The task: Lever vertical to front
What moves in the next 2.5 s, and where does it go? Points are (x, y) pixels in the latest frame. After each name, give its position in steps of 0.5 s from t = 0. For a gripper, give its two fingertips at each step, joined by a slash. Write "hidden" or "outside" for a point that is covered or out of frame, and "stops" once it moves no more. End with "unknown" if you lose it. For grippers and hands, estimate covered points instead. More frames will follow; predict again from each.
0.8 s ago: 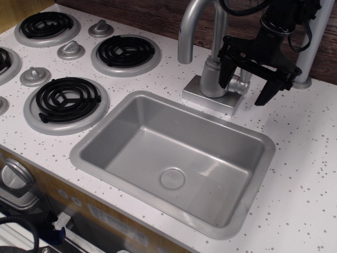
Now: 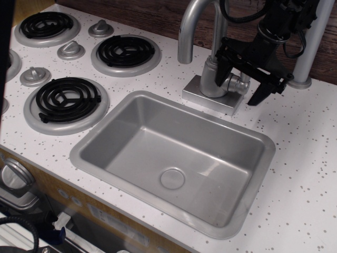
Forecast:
black robot gripper: (218, 85)/(250, 104) (220, 78)/(250, 98) (225, 65)/(256, 85) (235, 51)/(260, 68) (240, 57)/(254, 65) (234, 69)/(249, 76)

